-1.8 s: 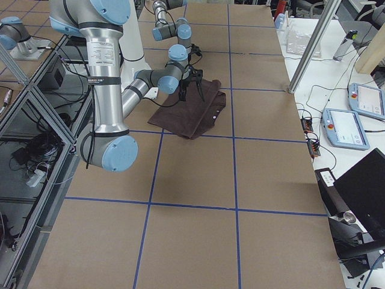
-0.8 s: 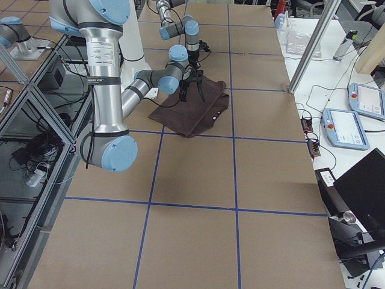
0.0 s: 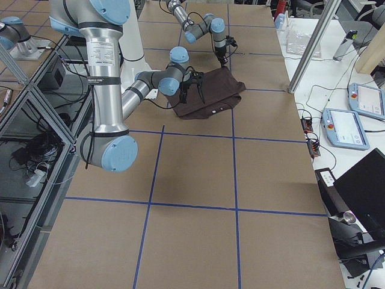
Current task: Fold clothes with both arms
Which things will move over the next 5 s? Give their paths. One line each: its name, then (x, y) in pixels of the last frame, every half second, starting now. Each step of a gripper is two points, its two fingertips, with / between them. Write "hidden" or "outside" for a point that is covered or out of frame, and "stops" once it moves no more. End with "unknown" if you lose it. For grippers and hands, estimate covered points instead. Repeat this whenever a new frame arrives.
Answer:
dark brown shirt: (208, 95) (215, 93) (221, 90) stops
robot's left gripper: (221, 68)/(221, 68) (242, 70)/(242, 71) (252, 74)/(252, 74) (255, 70)/(257, 73) (248, 55)/(251, 61) (234, 44)/(236, 50) (226, 41)/(227, 46) stops
robot's right gripper: (187, 89)/(185, 103) (187, 90)/(185, 103) (188, 89)/(186, 102) (190, 89)/(188, 102) (194, 92)/(192, 104) (196, 89)/(196, 99) (189, 84)/(191, 93) (184, 86)/(188, 93) (184, 91)/(186, 93) stops

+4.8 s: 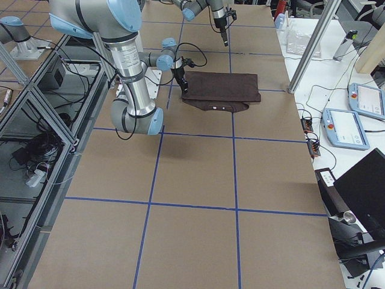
robot's right gripper: (184, 91)/(186, 93) (183, 92)/(186, 94) (185, 93)/(185, 93) (187, 94)/(187, 94) (182, 102)/(182, 102) (186, 107)/(187, 109) (195, 98)/(198, 105) (192, 101)/(197, 109) (191, 105)/(195, 112) stops

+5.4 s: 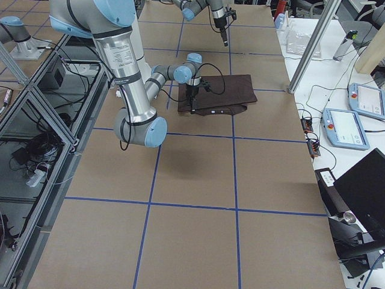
robot's right gripper: (188, 106)/(192, 114) (189, 107)/(192, 115) (192, 111)/(195, 118) (196, 118)/(201, 126) (201, 103)/(206, 111) (192, 102)/(197, 110) (189, 104)/(194, 112) (188, 109)/(193, 117) (190, 110)/(194, 118) (193, 116)/(197, 125) (204, 104)/(208, 113)

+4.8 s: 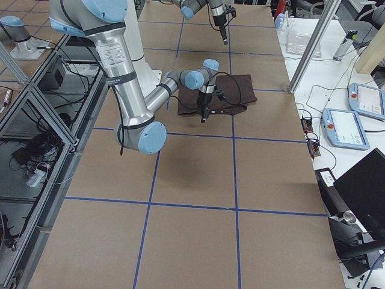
robot's right gripper: (199, 113)/(203, 122) (208, 97)/(212, 106) (208, 98)/(212, 106) (206, 104)/(211, 112) (208, 108)/(212, 116) (214, 115)/(219, 123) (224, 109)/(229, 117) (237, 96)/(241, 105) (245, 90)/(249, 98) (245, 92)/(249, 98) (246, 95)/(250, 100)

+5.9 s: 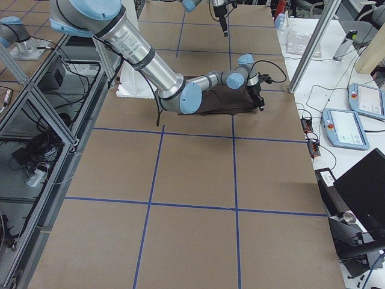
robot's left gripper: (224, 32)/(226, 37) (225, 31)/(227, 35) (218, 35)/(221, 38) (196, 54)/(201, 59) (187, 69)/(192, 75) (180, 74)/(185, 80) (178, 76)/(182, 81) (178, 77)/(182, 81) (179, 79)/(180, 80) (179, 77)/(179, 77) (180, 74)/(180, 75)
robot's right gripper: (257, 107)/(261, 110) (266, 116)/(271, 119) (255, 99)/(260, 106) (238, 97)/(242, 108) (227, 101)/(227, 114) (226, 97)/(225, 110) (226, 96)/(225, 109) (226, 96)/(225, 109) (226, 96)/(225, 109) (224, 95)/(221, 107) (205, 93)/(199, 104)

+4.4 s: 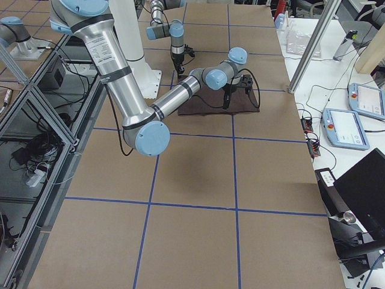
robot's left gripper: (179, 78)/(179, 78) (180, 75)/(180, 75) (181, 74)/(181, 74) (181, 74)/(181, 74) (181, 74)/(181, 74) (181, 73)/(181, 73) (181, 73)/(181, 73) (181, 73)/(181, 73) (181, 72)/(181, 72) (180, 72)/(181, 72) (174, 65)/(174, 65)
robot's right gripper: (226, 96)/(224, 108) (211, 93)/(207, 104) (192, 96)/(185, 106) (185, 100)/(177, 109) (184, 102)/(176, 111) (185, 104)/(178, 113) (185, 106)/(178, 114) (184, 108)/(180, 112) (183, 108)/(182, 109) (186, 102)/(185, 102) (181, 94)/(181, 94)

